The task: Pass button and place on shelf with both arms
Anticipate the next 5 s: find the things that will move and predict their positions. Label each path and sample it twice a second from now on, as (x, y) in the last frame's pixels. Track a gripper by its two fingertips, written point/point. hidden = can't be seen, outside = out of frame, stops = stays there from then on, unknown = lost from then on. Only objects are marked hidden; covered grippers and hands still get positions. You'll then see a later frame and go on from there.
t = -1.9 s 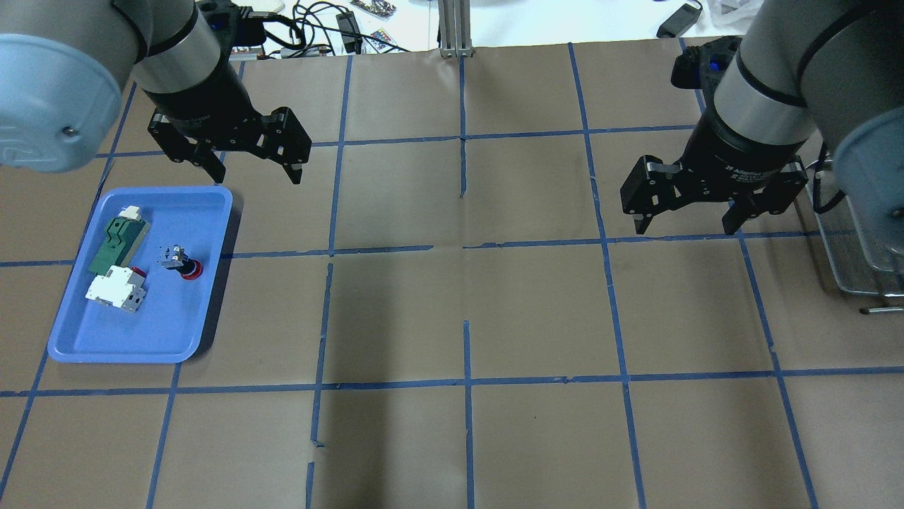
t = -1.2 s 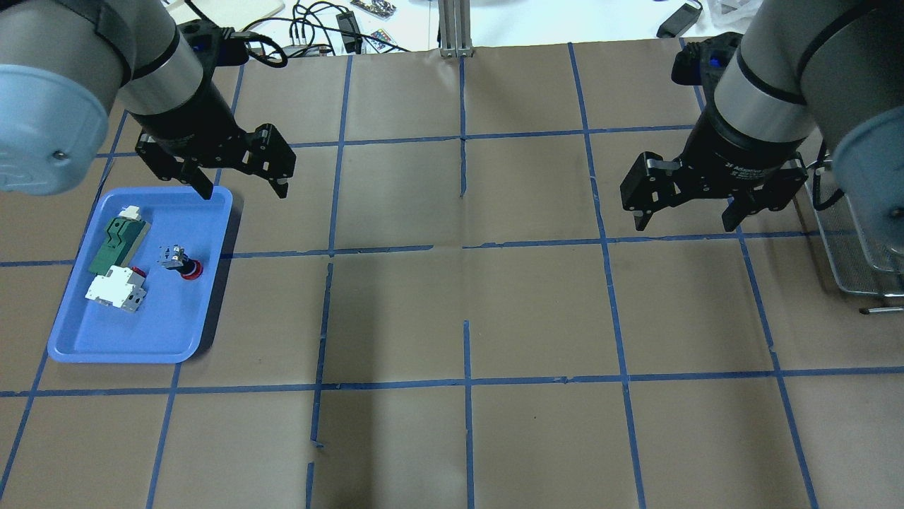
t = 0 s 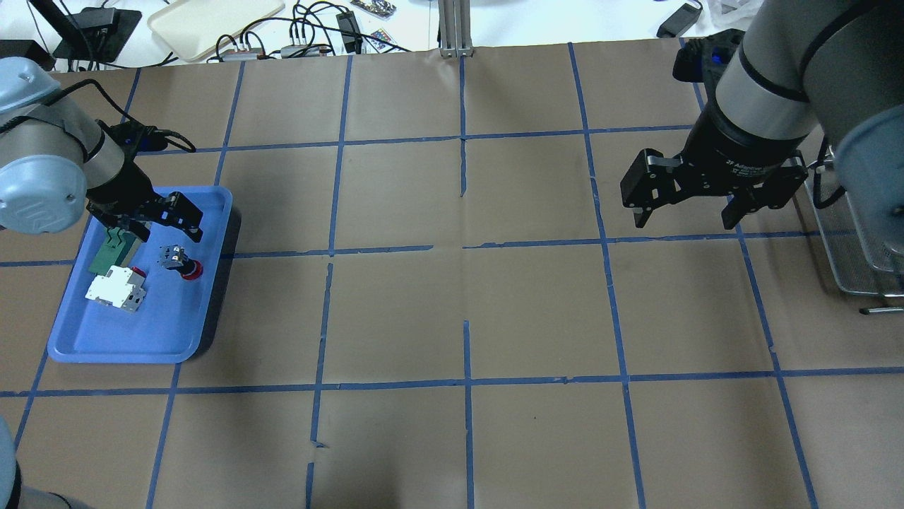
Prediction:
red-capped push button: (181, 263) (181, 263) (182, 262) (177, 251) (206, 230) (313, 203) (427, 182) (492, 172) (558, 163) (566, 151) (573, 136)
robot's left gripper: (148, 238)/(196, 238) (151, 258)/(194, 261) (162, 258)/(187, 260) (162, 248)/(181, 250) (217, 216)/(236, 213) (338, 193)/(355, 183) (425, 181)/(441, 167) (497, 173)/(514, 156) (538, 170)/(556, 150) (550, 151)/(568, 128) (554, 146)/(573, 123)
robot's right gripper: (641, 222)/(722, 224) (643, 222)/(724, 225) (642, 224)/(723, 227) (641, 226)/(722, 229) (643, 219)/(724, 227) (639, 179)/(706, 217) (623, 120)/(661, 187) (614, 99)/(635, 169) (636, 74)/(646, 144) (624, 83)/(634, 153) (602, 92)/(612, 162)

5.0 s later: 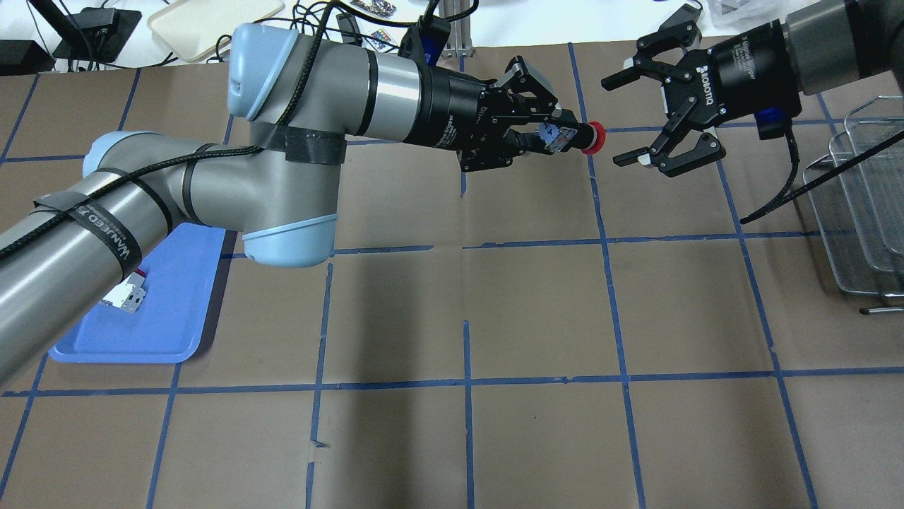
red-capped push button: (573, 136) (573, 134) (573, 134) (573, 134) (573, 134) (575, 131) (575, 129) (600, 126) (667, 136) (812, 158) (900, 170)
robot's left gripper: (554, 146)/(573, 123) (555, 144)/(574, 121) (555, 146)/(574, 123) (555, 147)/(574, 123) (555, 146)/(574, 122) (555, 142)/(574, 119) (543, 150)/(579, 105) (521, 137)/(563, 79) (467, 93)/(509, 28) (403, 109)/(454, 58) (308, 144)/(374, 129)
robot's right gripper: (604, 91)/(614, 162) (581, 101)/(592, 169) (576, 104)/(588, 171) (573, 108)/(585, 173) (571, 111)/(581, 171) (567, 129)/(571, 157) (567, 129)/(571, 153) (579, 122)/(583, 146) (659, 129)/(669, 151) (795, 147)/(817, 161) (899, 147)/outside

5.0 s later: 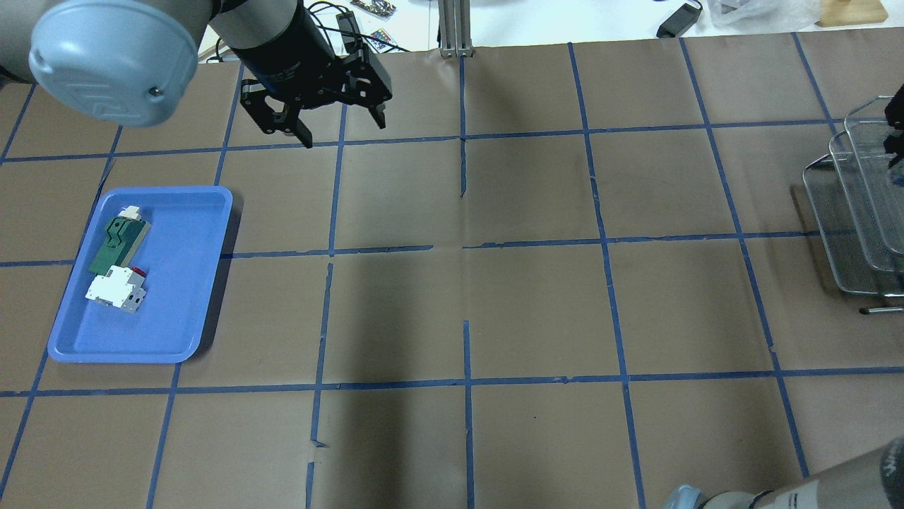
robot's left gripper: (314, 142)/(380, 124) (251, 159)/(317, 165) (237, 160)/(304, 167) stops
robot's right gripper: (895, 148)/outside outside outside outside outside (884, 128)/outside (706, 154)/(787, 155) (652, 203)/(736, 204) (629, 218)/(712, 218) (650, 210)/(733, 214) (661, 208)/(745, 214)

